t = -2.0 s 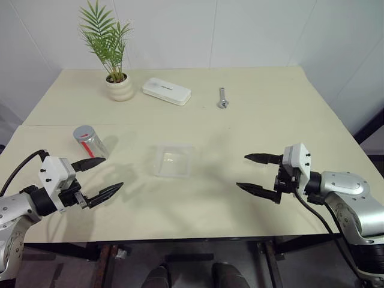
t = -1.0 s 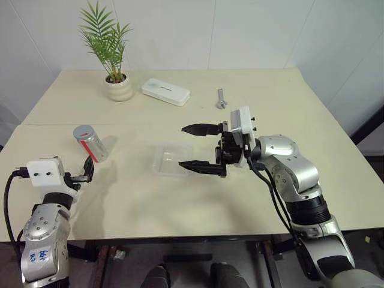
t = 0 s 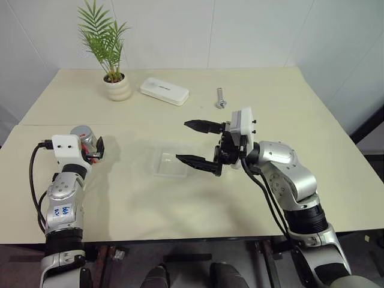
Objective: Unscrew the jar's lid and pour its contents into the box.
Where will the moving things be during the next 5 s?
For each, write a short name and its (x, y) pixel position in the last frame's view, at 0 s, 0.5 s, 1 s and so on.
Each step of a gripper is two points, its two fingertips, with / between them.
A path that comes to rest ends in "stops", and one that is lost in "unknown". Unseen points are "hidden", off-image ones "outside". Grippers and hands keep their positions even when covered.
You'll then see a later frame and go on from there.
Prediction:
silver jar with red stripe: (88, 145) (90, 144) (123, 145) (162, 148) (171, 152) (174, 152) (173, 150) (173, 151) (174, 156) (174, 156) (171, 153)
gray lid with red arrow: (81, 133) (84, 132) (119, 131) (160, 131) (169, 137) (172, 138) (171, 135) (171, 136) (174, 141) (173, 142) (170, 139)
left gripper: (71, 138)/(101, 136) (76, 136)/(104, 134) (118, 137)/(135, 141) (165, 137)/(176, 149) (176, 143)/(184, 156) (179, 142)/(188, 156) (177, 139)/(186, 154) (178, 140)/(186, 155) (181, 146)/(189, 163) (182, 146)/(189, 164) (180, 143)/(187, 160)
right gripper: (184, 123)/(175, 155) (187, 125)/(178, 156) (177, 116)/(165, 146) (163, 104)/(149, 133) (160, 121)/(149, 144) (162, 124)/(154, 141) (169, 120)/(156, 143) (170, 122)/(159, 145) (166, 130)/(165, 153) (161, 130)/(162, 161) (157, 120)/(157, 151)

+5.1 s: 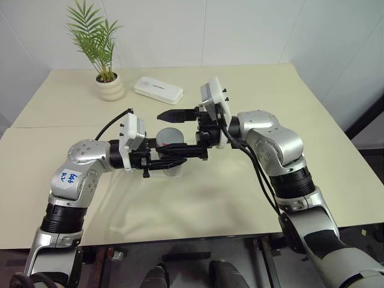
silver jar with red stripe: (171, 153) (172, 150) (170, 151) (168, 152) (170, 150) (170, 150) (170, 151) (168, 152) (167, 152) (159, 157) (150, 149)
gray lid with red arrow: (170, 139) (171, 135) (168, 136) (166, 137) (168, 135) (168, 134) (167, 135) (166, 135) (164, 135) (201, 111) (226, 159)
left gripper: (179, 142)/(187, 160) (179, 139)/(188, 155) (177, 140)/(186, 156) (175, 141)/(184, 157) (177, 140)/(186, 156) (178, 139)/(187, 155) (177, 140)/(187, 156) (176, 141)/(186, 157) (174, 141)/(184, 156) (167, 148)/(177, 161) (158, 139)/(169, 151)
right gripper: (157, 118)/(155, 149) (151, 116)/(147, 146) (171, 107)/(167, 135) (180, 104)/(177, 132) (155, 120)/(152, 149) (163, 120)/(161, 149) (165, 119)/(165, 148) (157, 118)/(157, 144) (153, 124)/(152, 144) (195, 102)/(189, 114) (225, 147)/(217, 160)

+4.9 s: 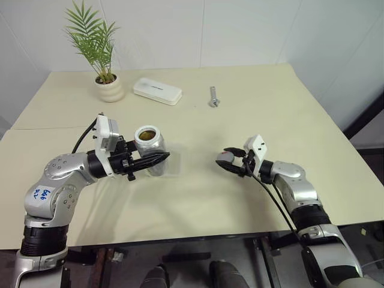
silver jar with red stripe: (151, 151) (146, 141) (131, 133) (137, 104) (147, 112) (141, 110) (104, 118) (51, 143) (58, 154) stops
gray lid with red arrow: (225, 158) (229, 161) (230, 161) (232, 161) (233, 161) (233, 161) (231, 161) (228, 160) (230, 161) (230, 161) (233, 162)
left gripper: (159, 140)/(170, 154) (153, 132)/(165, 143) (138, 125)/(147, 136) (142, 106)/(151, 93) (154, 120)/(163, 109) (146, 116)/(155, 103) (103, 118)/(115, 108) (40, 138)/(62, 134) (46, 149)/(70, 145) (31, 164)/(62, 160) (38, 158)/(71, 170)
right gripper: (223, 149)/(215, 161) (234, 139)/(222, 156) (227, 140)/(220, 166) (230, 138)/(220, 162) (225, 135)/(213, 157) (223, 136)/(212, 159) (219, 139)/(210, 164) (215, 138)/(207, 165) (207, 135)/(197, 161) (203, 134)/(194, 163) (215, 139)/(208, 165)

